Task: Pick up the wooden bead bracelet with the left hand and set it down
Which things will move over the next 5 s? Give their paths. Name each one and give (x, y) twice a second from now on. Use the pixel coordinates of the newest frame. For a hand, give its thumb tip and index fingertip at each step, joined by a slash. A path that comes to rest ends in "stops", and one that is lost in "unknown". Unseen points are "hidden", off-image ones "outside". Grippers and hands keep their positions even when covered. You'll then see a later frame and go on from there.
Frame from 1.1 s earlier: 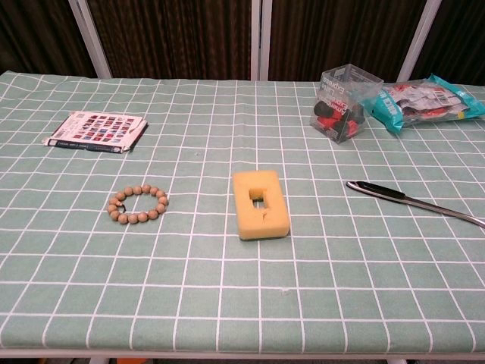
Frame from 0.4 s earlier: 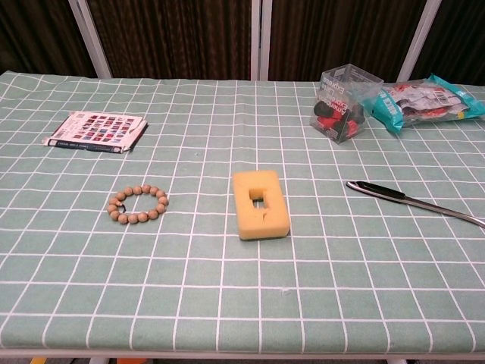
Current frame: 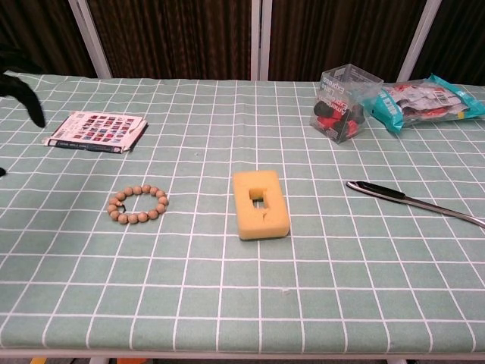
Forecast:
wooden bead bracelet: (138, 204) (138, 204) (138, 204) (137, 204) (135, 206) (138, 198) (136, 154) (125, 120) (117, 130) (109, 143) (104, 146)
left robot hand: (5, 172)/(42, 125) (105, 227)/(142, 196) (108, 230)/(137, 205) (116, 226)/(134, 210) (123, 223)/(127, 212) (134, 201)/(132, 193) (120, 136)/(131, 135) (99, 89)/(119, 100) (101, 94)/(114, 112) (106, 111)/(105, 126) (102, 114)/(98, 129)

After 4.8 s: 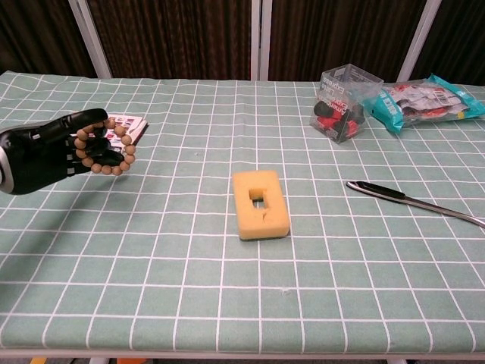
wooden bead bracelet: (105, 146) (103, 145) (114, 143) (110, 146) (106, 148) (108, 147) (113, 147) (120, 144) (119, 138) (138, 170) (152, 189)
left robot hand: (106, 115)/(100, 130) (97, 111)/(96, 127) (95, 113)/(106, 127) (92, 100)/(104, 131) (103, 117)/(100, 135) (100, 119)/(102, 133) (106, 128)/(115, 135) (112, 129)/(133, 132) (100, 106)/(129, 130) (108, 133)/(120, 133) outside

